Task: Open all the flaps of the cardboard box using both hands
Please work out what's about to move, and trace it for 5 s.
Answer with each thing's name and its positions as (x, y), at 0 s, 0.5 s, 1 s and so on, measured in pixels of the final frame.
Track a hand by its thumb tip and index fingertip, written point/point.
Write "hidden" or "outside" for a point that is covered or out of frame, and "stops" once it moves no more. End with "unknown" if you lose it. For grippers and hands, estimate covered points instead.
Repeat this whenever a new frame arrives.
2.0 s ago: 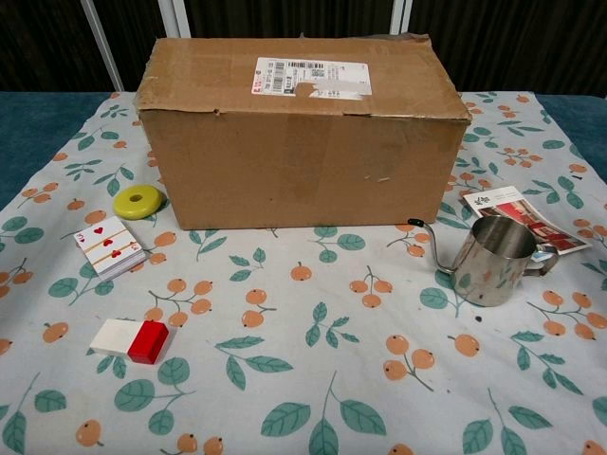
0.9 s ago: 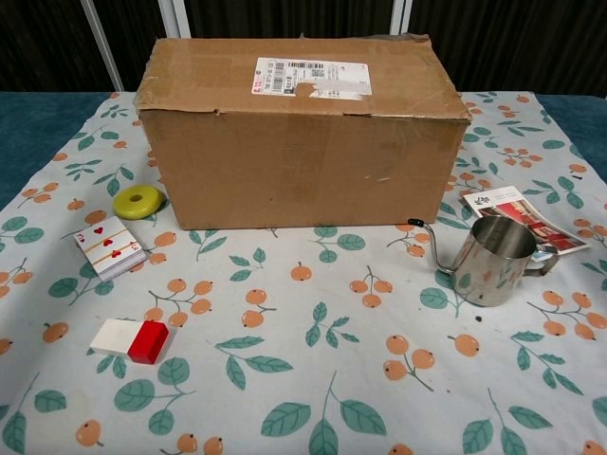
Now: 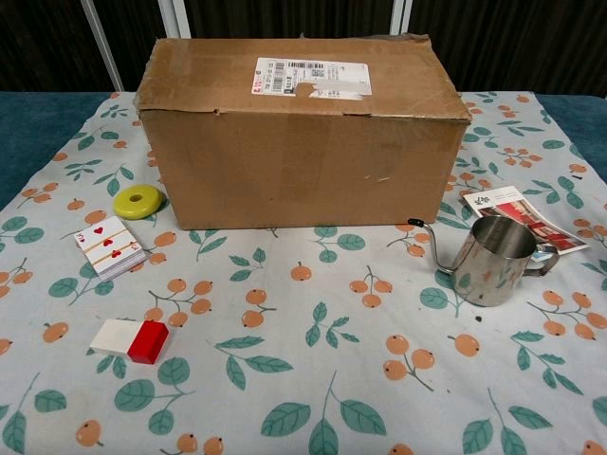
brown cardboard box: (303, 133) (303, 133) (303, 132) (303, 116) (303, 112) (305, 109) (303, 159) stops
left robot hand: outside (196, 21)/(220, 17) (214, 39)/(240, 34) (221, 2)/(245, 0) outside outside outside outside outside outside outside
right robot hand: outside outside outside outside outside outside outside outside outside (500, 105)/(532, 19) (451, 110)/(449, 9)

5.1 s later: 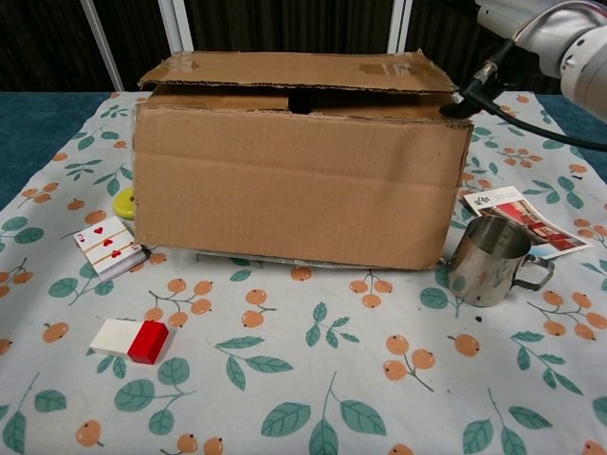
brown cardboard box: (303, 159) (303, 159) (302, 143) (302, 140) (302, 144) (303, 159) stops
right robot hand: (441, 111)/(432, 8) (418, 101)/(410, 7) (389, 28)/(387, 0) outside outside outside outside outside outside outside outside

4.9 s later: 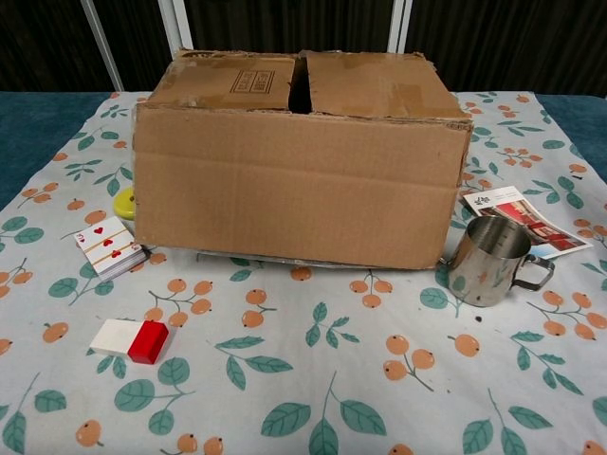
brown cardboard box: (303, 159) (303, 159) (303, 159) (292, 161) (284, 160) (284, 156) (285, 156) (285, 159) (280, 161) stops
left robot hand: outside (299, 46)/(334, 71) (309, 75)/(341, 100) (299, 81)/(315, 111) (286, 65)/(292, 98) (273, 18)/(284, 60) outside outside outside outside outside

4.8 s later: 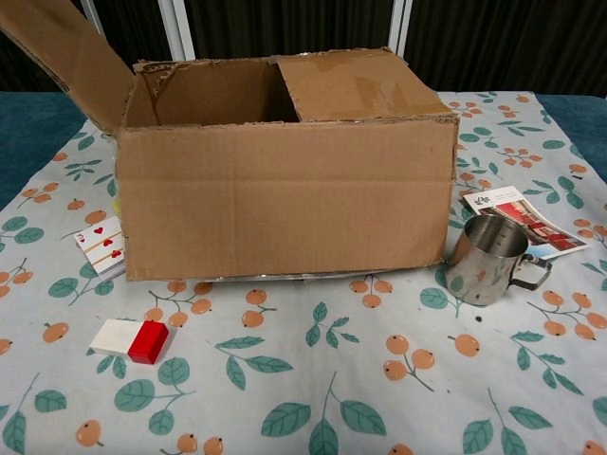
brown cardboard box: (273, 160) (282, 167) (280, 167) (279, 167) (280, 167) (280, 167) (280, 167) (280, 167) (280, 167) (281, 169) (288, 167)
right robot hand: outside outside outside outside outside (292, 44)/(253, 64) (287, 79)/(253, 98) (289, 111)/(259, 130) (304, 116)/(275, 139) (310, 123)/(285, 144) (320, 116)/(295, 133)

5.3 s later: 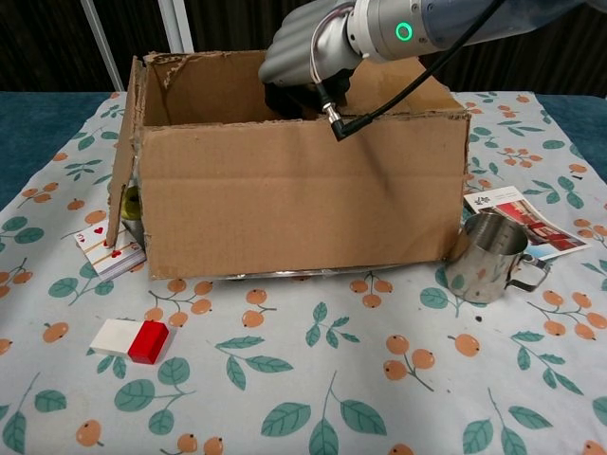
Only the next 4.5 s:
brown cardboard box: (293, 164) (303, 156) (306, 152) (313, 146) (318, 140) (328, 134) (336, 127) (338, 124) (347, 124) (337, 129)
right robot hand: (327, 106)/(303, 121) (351, 71)/(325, 91) (371, 33)/(346, 56) (396, 6)/(376, 26) outside outside outside outside outside outside

